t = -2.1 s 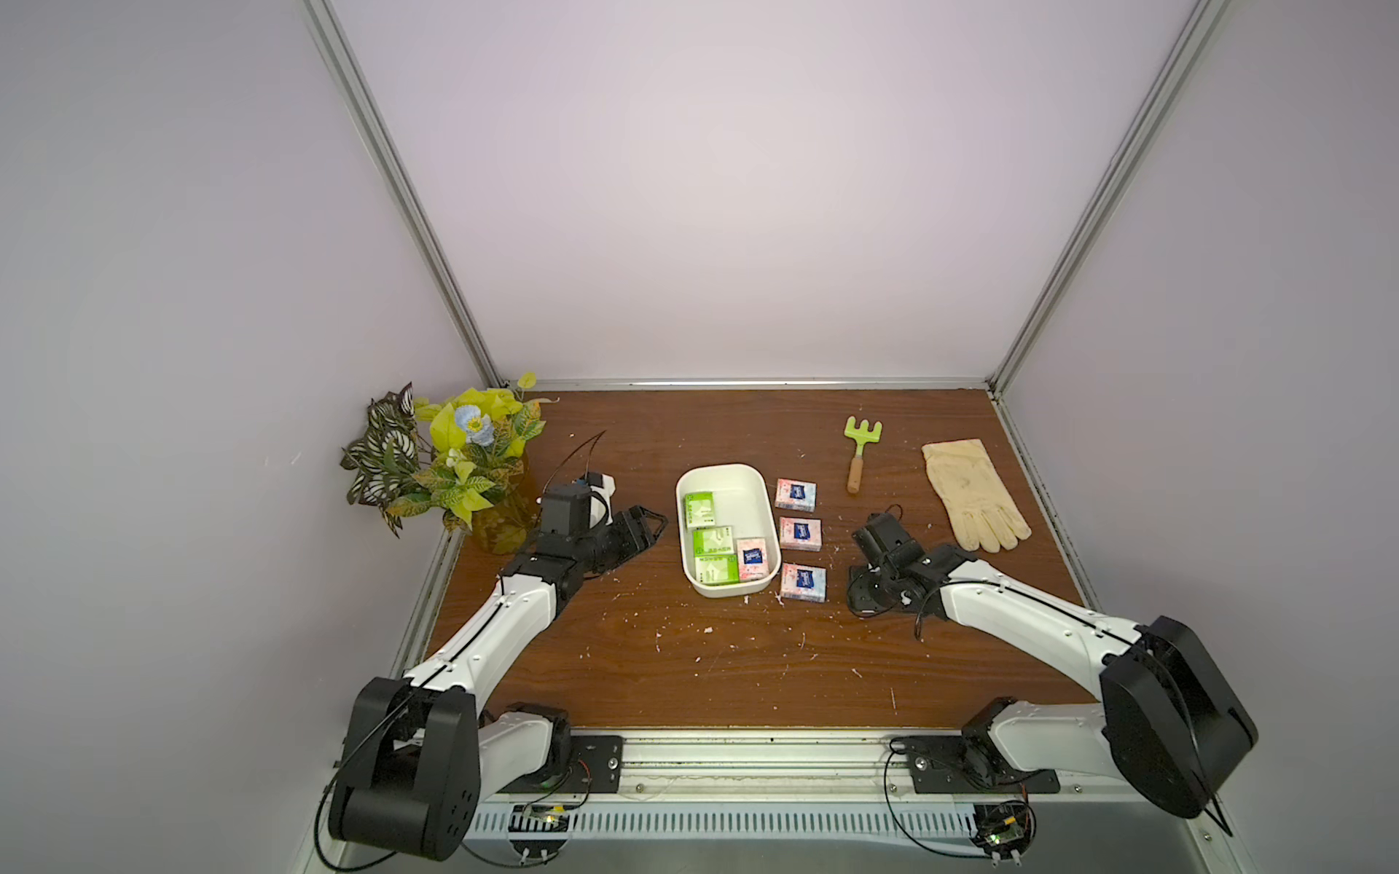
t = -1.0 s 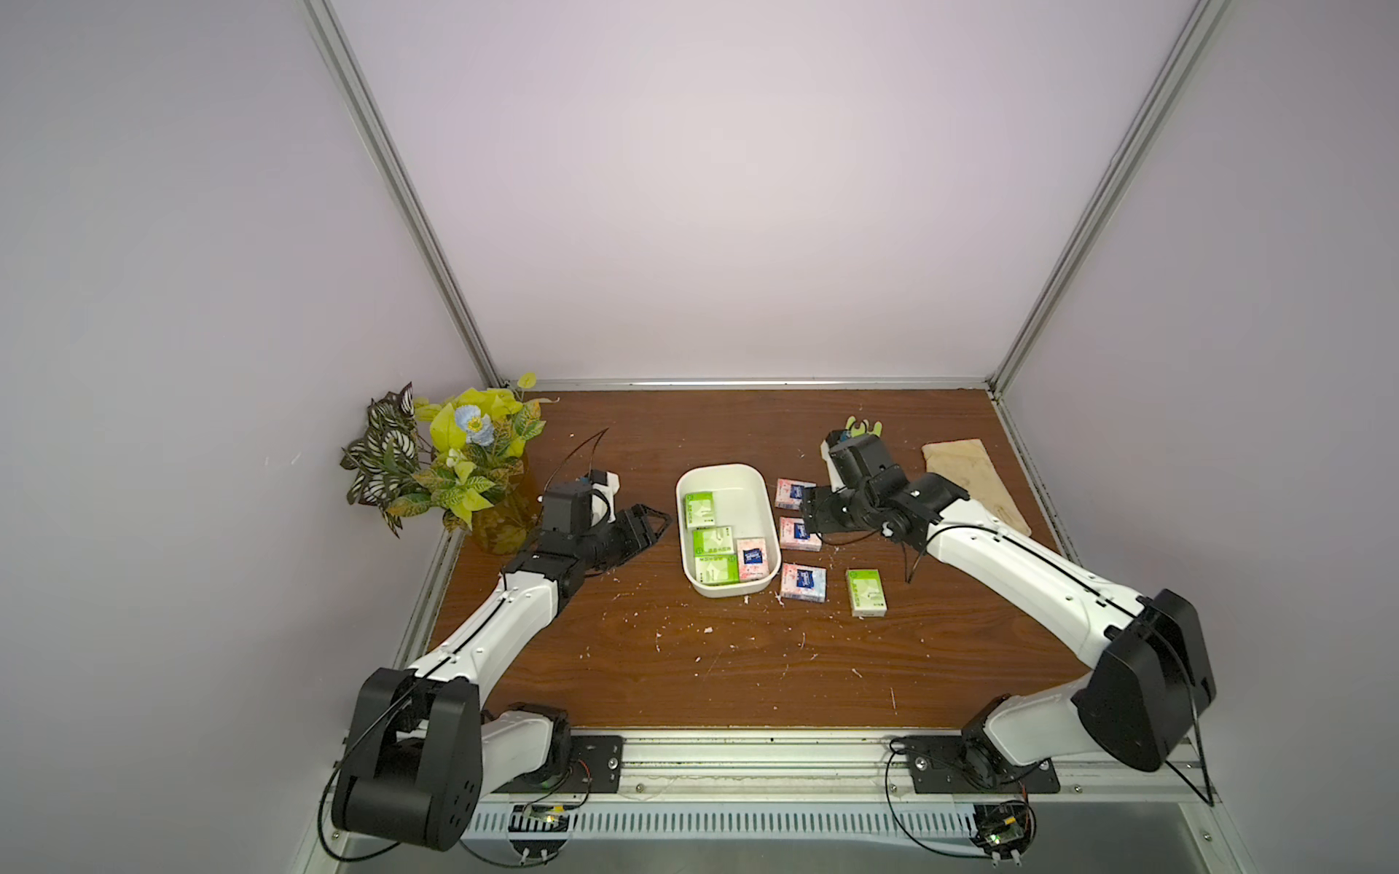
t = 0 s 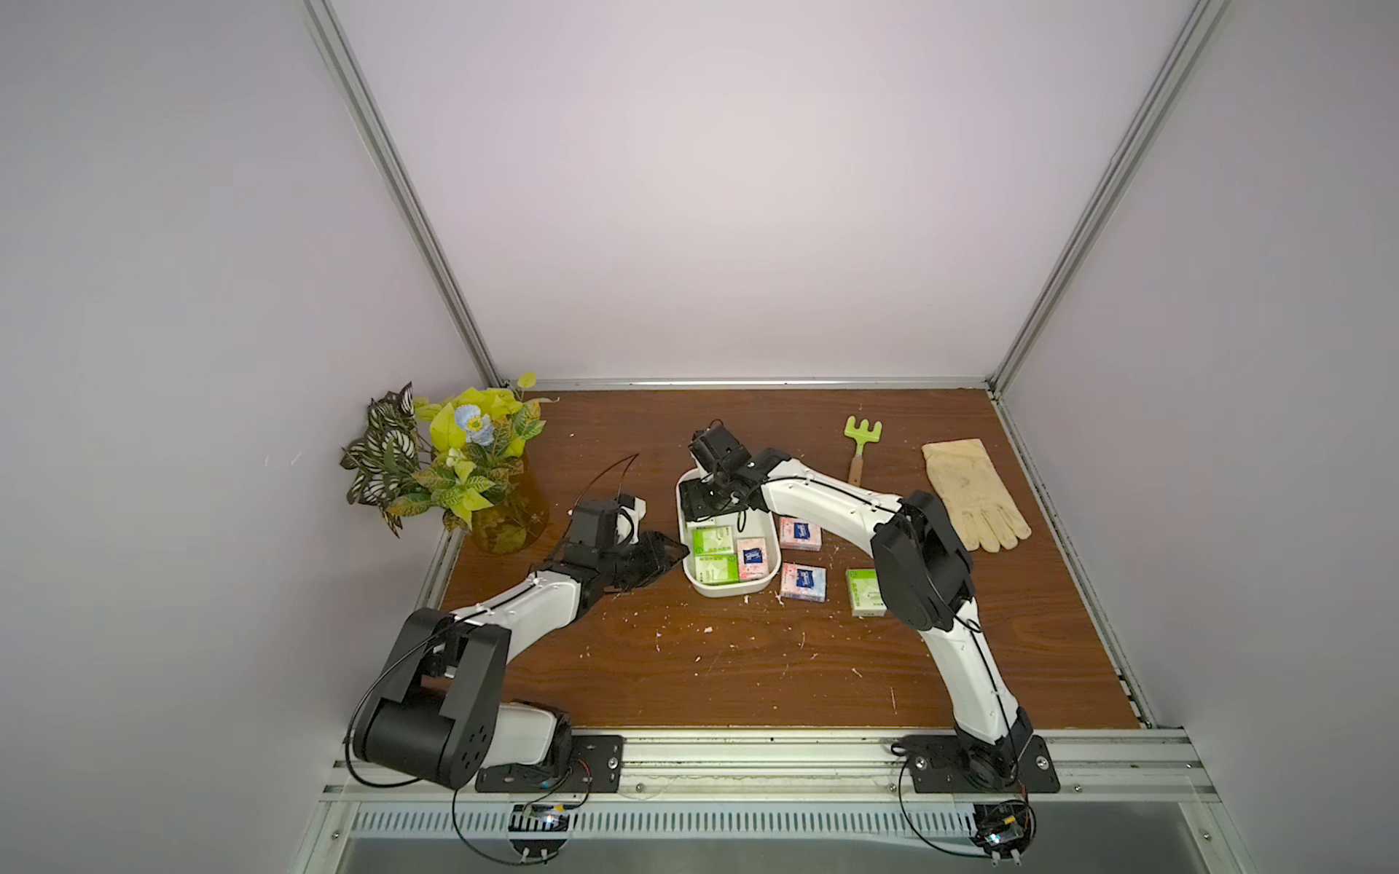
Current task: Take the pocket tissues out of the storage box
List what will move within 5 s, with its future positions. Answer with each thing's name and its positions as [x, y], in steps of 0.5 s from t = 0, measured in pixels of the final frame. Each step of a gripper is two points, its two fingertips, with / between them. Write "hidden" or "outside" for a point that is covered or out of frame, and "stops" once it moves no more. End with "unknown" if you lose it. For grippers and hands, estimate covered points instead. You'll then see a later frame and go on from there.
green tissue pack: [699, 509] [699, 509] [699, 509] hidden hidden hidden hidden hidden hidden [855, 530] [855, 531]
robot's left gripper: [679, 560]/[690, 552] [682, 560]/[690, 554] [683, 560]/[690, 554] [683, 560]/[690, 554] [682, 560]/[690, 554] [675, 557]/[688, 548] [656, 533]/[680, 521] [631, 513]/[659, 498] stops
robot's right gripper: [684, 504]/[716, 498] [685, 514]/[715, 508] [694, 512]/[726, 503] [695, 511]/[729, 500] [695, 512]/[721, 501] [695, 504]/[717, 495] [731, 457]/[756, 451] [820, 494]/[845, 495] [839, 518]/[864, 521] [841, 530]/[866, 533] [842, 533]/[867, 534]

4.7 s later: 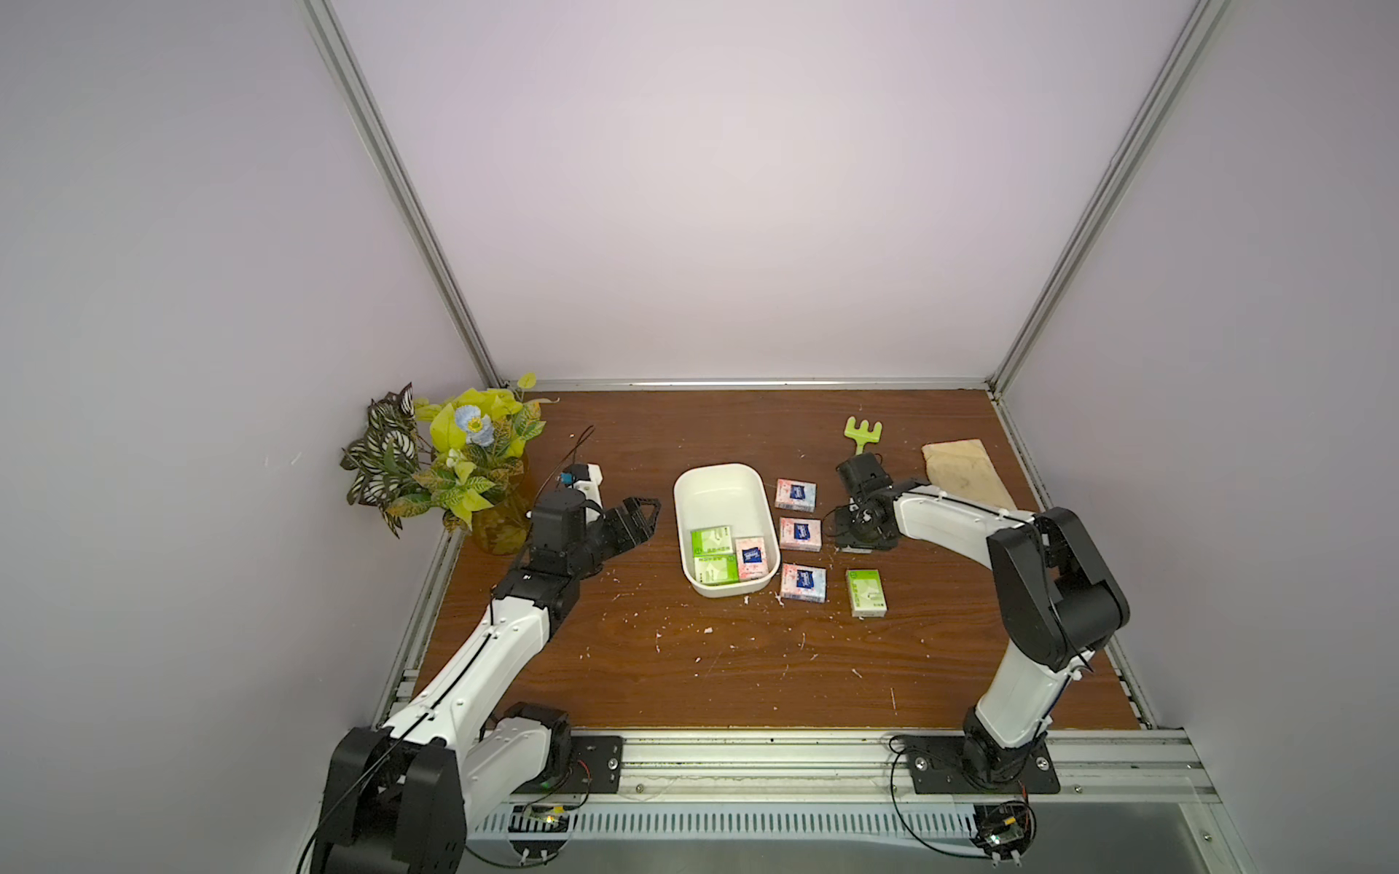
robot's left gripper: [630, 518]/[659, 503] [630, 519]/[658, 504] [630, 519]/[658, 504] [637, 522]/[664, 506] [637, 523]/[663, 507] [666, 508]/[681, 498] [680, 503]/[687, 498] stops
robot's right gripper: [843, 534]/[868, 536] [839, 532]/[869, 533] [839, 509]/[874, 509] [817, 465]/[852, 454] [790, 472]/[825, 435] [737, 515]/[747, 470] [711, 546]/[710, 507] [716, 549]/[713, 516] [717, 551]/[713, 517] [715, 558]/[709, 523] [718, 566]/[711, 530]

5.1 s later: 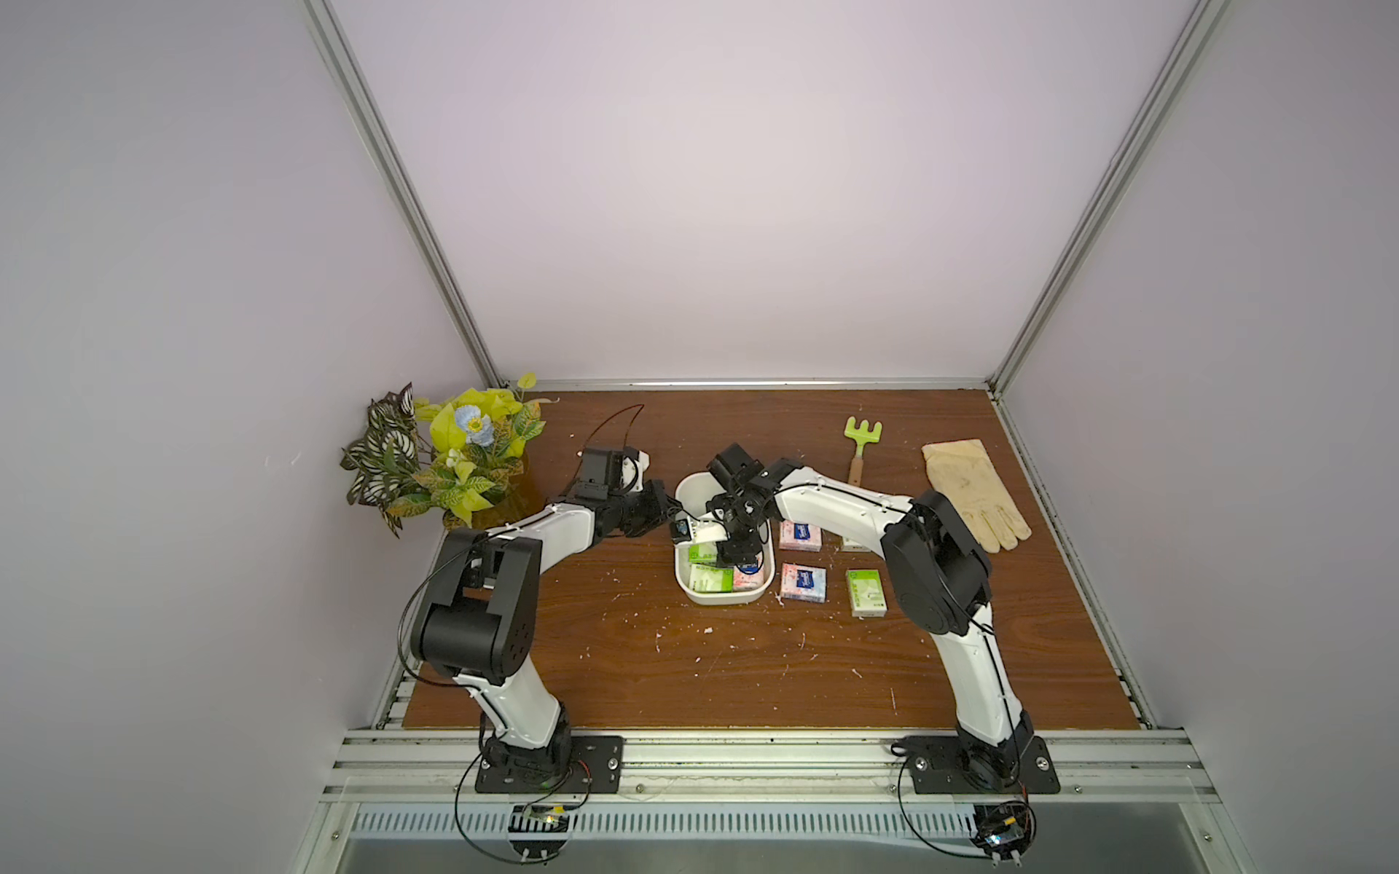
green tissue pack: [708, 551] [707, 547] [708, 542] [737, 505] [859, 488] [905, 508] [908, 525] stops
robot's left gripper: [682, 506]/[682, 506] [681, 506]/[681, 505] [681, 504]/[681, 504] [674, 504]/[684, 496] [661, 489]/[678, 480] [636, 506]/[659, 495] [628, 505]/[653, 494] [629, 508]/[654, 496] [628, 511]/[654, 499] [645, 519]/[668, 507] [666, 518]/[688, 509]
robot's right gripper: [718, 566]/[710, 530] [710, 565]/[705, 537] [710, 553]/[706, 527] [741, 517]/[748, 488] [852, 497]/[877, 485] [906, 523]/[932, 523] [896, 534]/[919, 533] [888, 533]/[912, 533] [883, 536]/[919, 535] [846, 473]/[884, 466] [773, 493]/[806, 480]

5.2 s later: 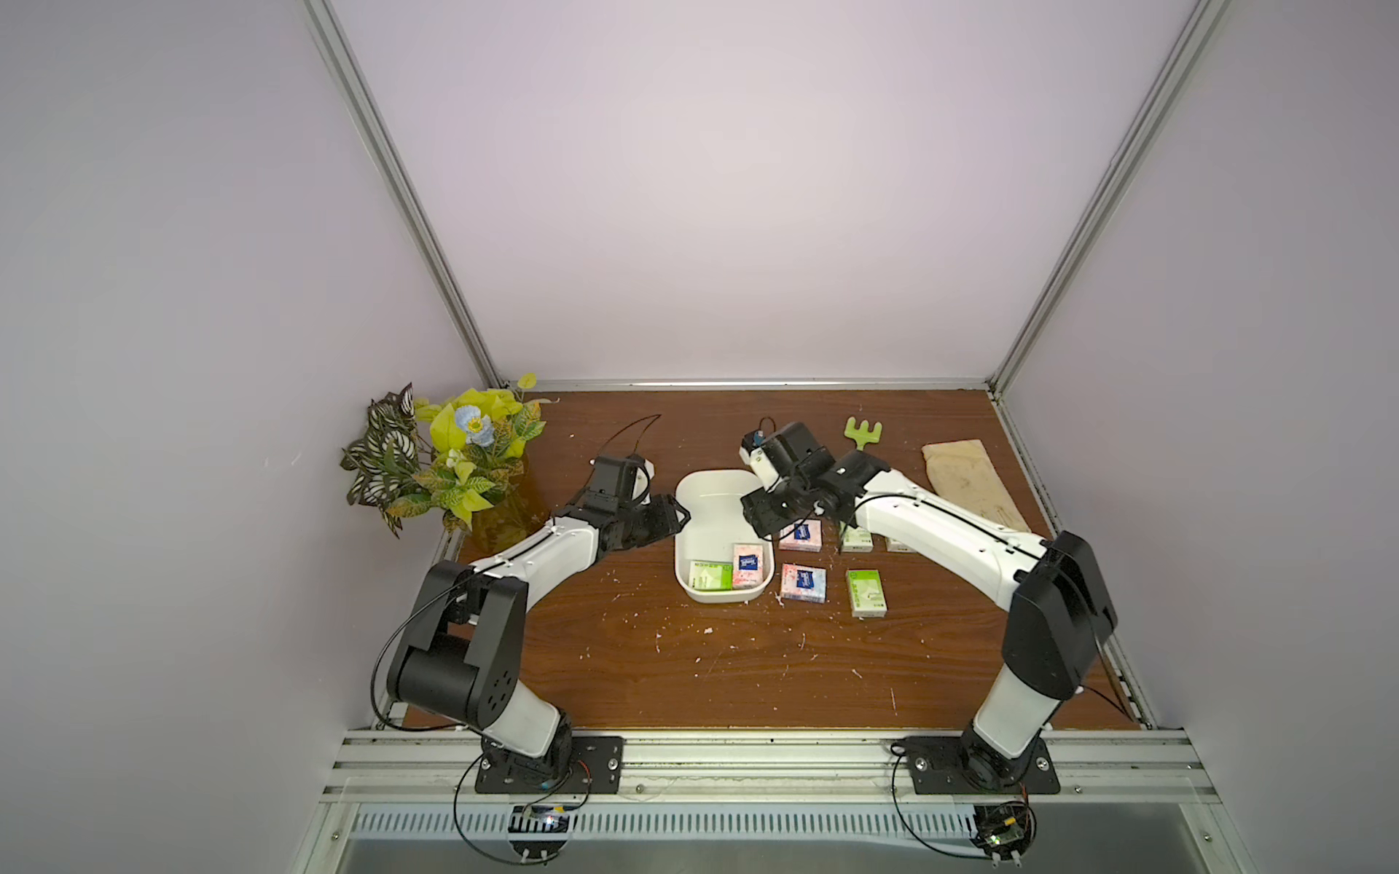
pink tissue pack: [748, 564] [748, 564] [748, 564] [748, 564] [742, 563] [734, 559] [734, 557] [739, 559] [738, 558] [734, 551] [742, 524]
robot's right gripper: [746, 513]/[777, 498] [706, 549]/[743, 544] [712, 546]/[747, 546] [728, 563]/[764, 562] [726, 561]/[762, 562] [703, 544]/[739, 541] [713, 549]/[750, 541] [716, 556]/[749, 547] [718, 557]/[746, 548] [717, 552]/[742, 544] [714, 518]/[740, 512]

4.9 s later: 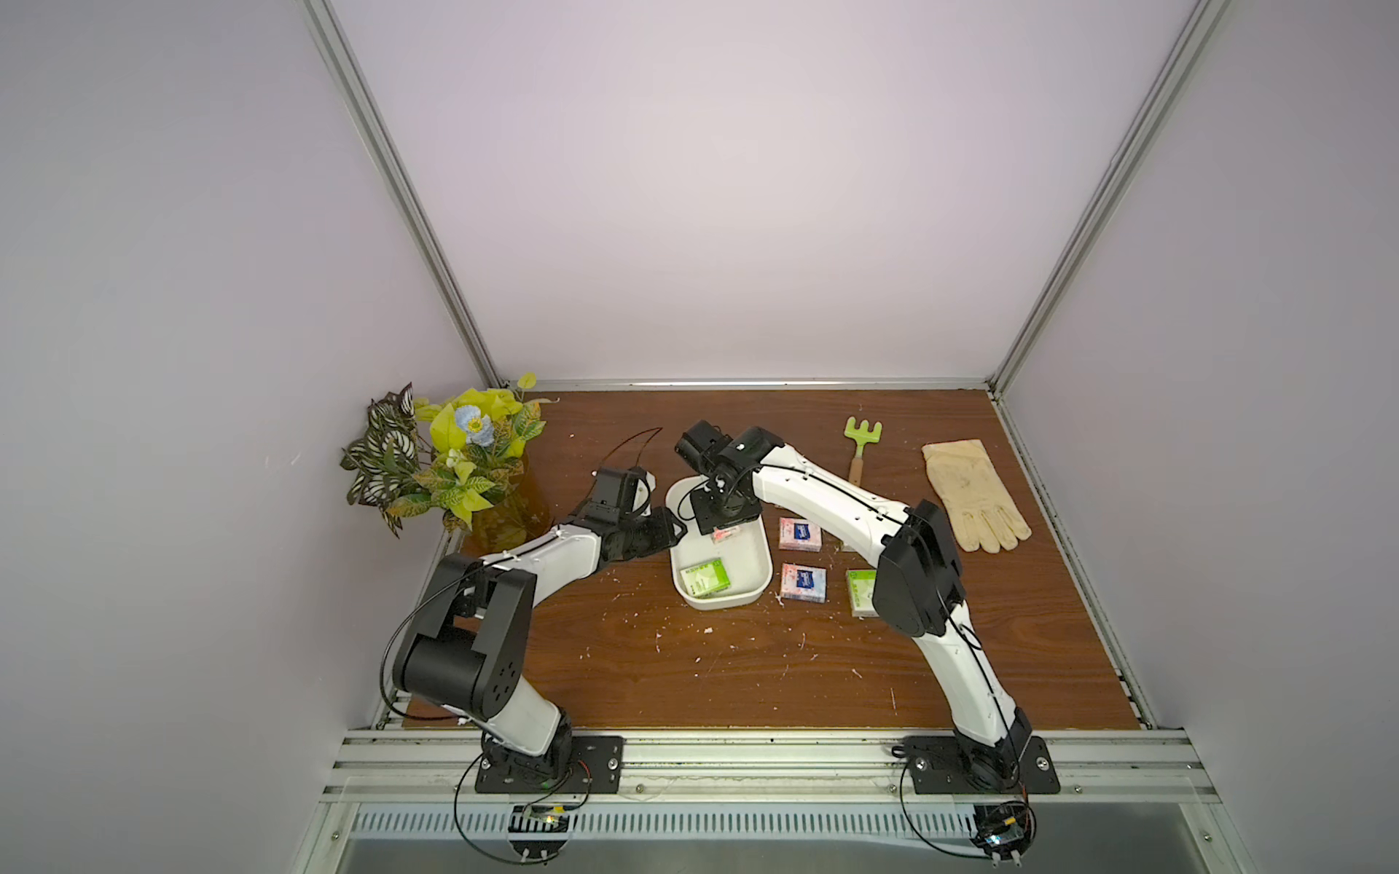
pink tissue pack: [724, 524] [818, 524] [893, 569] [913, 581] [912, 590] [912, 590] [912, 590] [912, 590] [912, 590] hidden hidden
robot's left gripper: [675, 535]/[689, 529] [671, 532]/[690, 525] [666, 530]/[689, 521] [662, 526]/[687, 517] [662, 523]/[687, 514] [658, 515]/[683, 506] [648, 520]/[670, 511] [645, 534]/[666, 525] stops
robot's right gripper: [707, 521]/[733, 514] [800, 521]/[829, 519] [883, 569]/[912, 571] [895, 581]/[923, 584] [891, 589]/[926, 593] [878, 530]/[922, 535] [758, 524]/[798, 512] [720, 569]/[740, 527] [710, 591]/[709, 544] [706, 601]/[700, 559] [712, 580]/[710, 542]

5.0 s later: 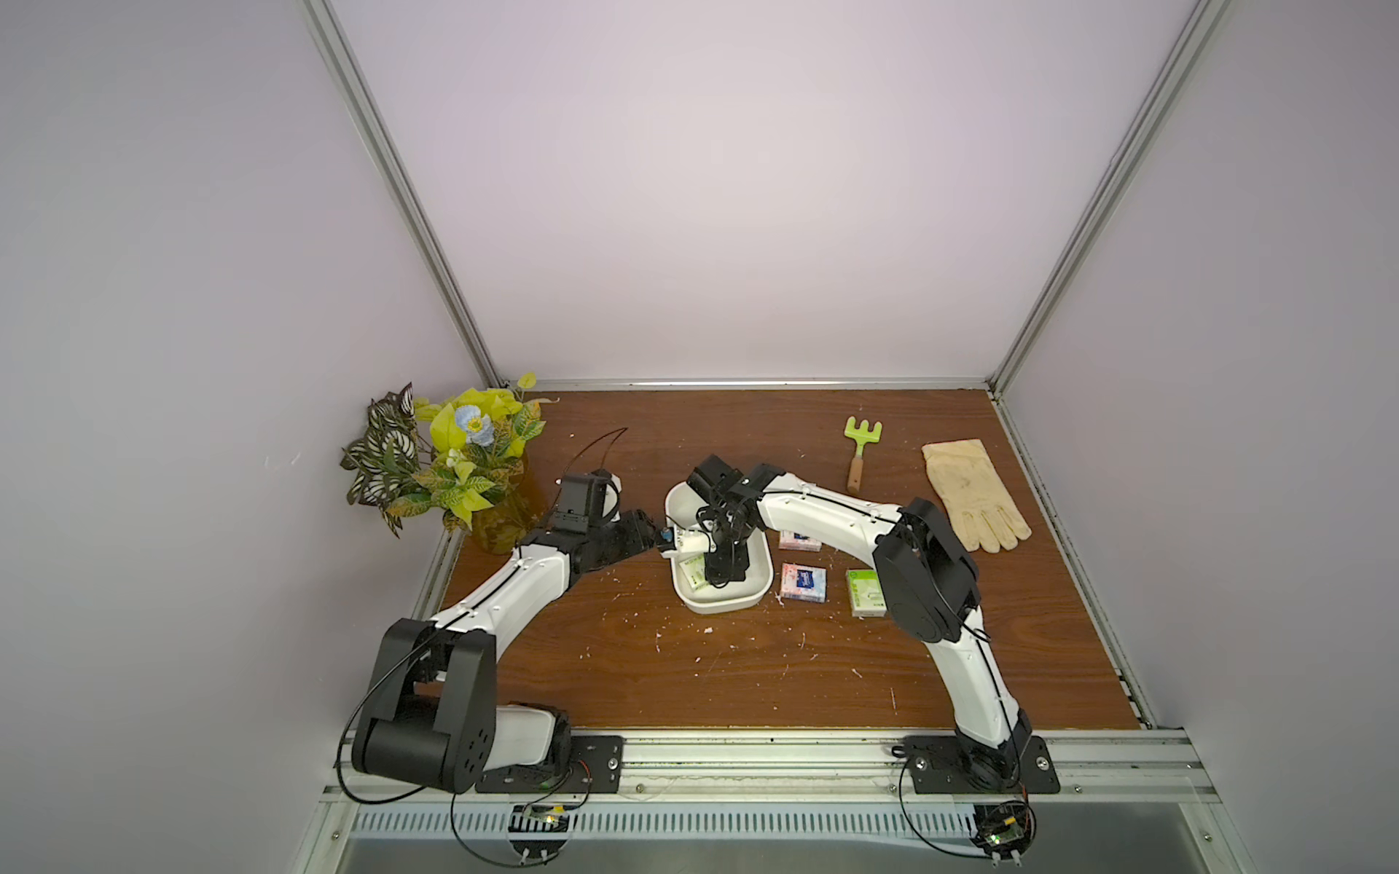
green tissue pack: [706, 570] [706, 555] [706, 562] [711, 542] [716, 522] [769, 463] [892, 465] [896, 481] stops
robot's right gripper: [712, 580]/[710, 542] [713, 570]/[713, 530] [704, 582]/[701, 542] [710, 575]/[708, 549] [715, 544]/[718, 521] [766, 472]/[785, 459] [876, 464]/[899, 463] [885, 480]/[907, 482] [880, 483]/[902, 485] [871, 484]/[908, 488] [887, 434]/[935, 438]

